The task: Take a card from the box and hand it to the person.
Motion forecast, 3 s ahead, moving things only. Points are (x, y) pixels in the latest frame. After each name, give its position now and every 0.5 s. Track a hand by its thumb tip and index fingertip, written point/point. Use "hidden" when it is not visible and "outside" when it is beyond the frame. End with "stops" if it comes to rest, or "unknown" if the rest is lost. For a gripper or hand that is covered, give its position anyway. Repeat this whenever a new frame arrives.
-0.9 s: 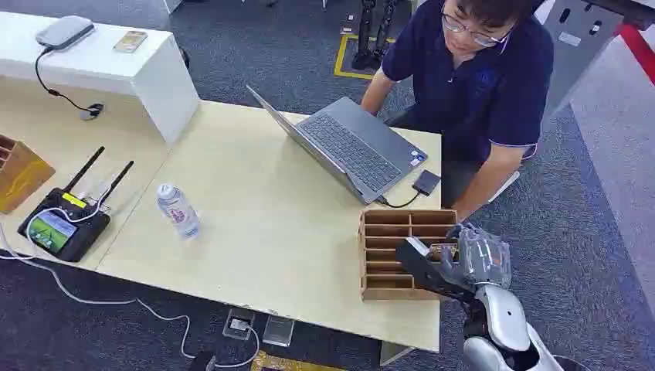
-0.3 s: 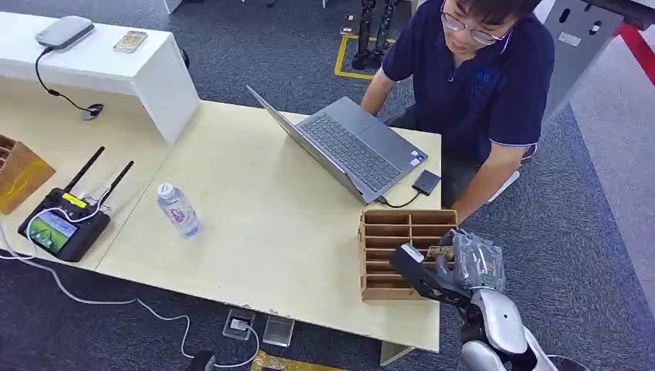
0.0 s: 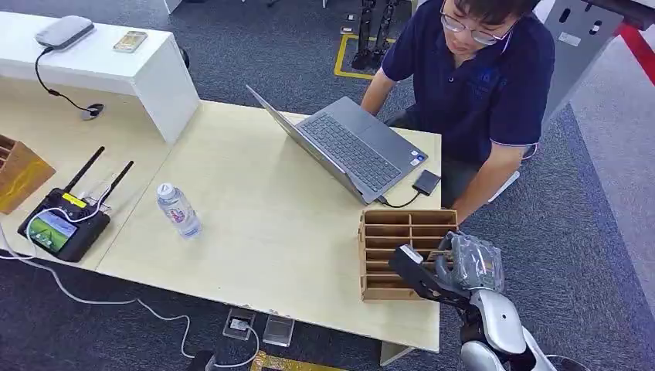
small printed card: (441, 253) (441, 252) (438, 254) (446, 214) (448, 177) (444, 142) (440, 115)
five-fingered robot hand: (440, 257)/(441, 247) (441, 257)/(440, 248) (436, 259)/(437, 249) (448, 220)/(448, 209) (454, 200)/(456, 179) (452, 211)/(460, 161) (450, 219)/(464, 148)

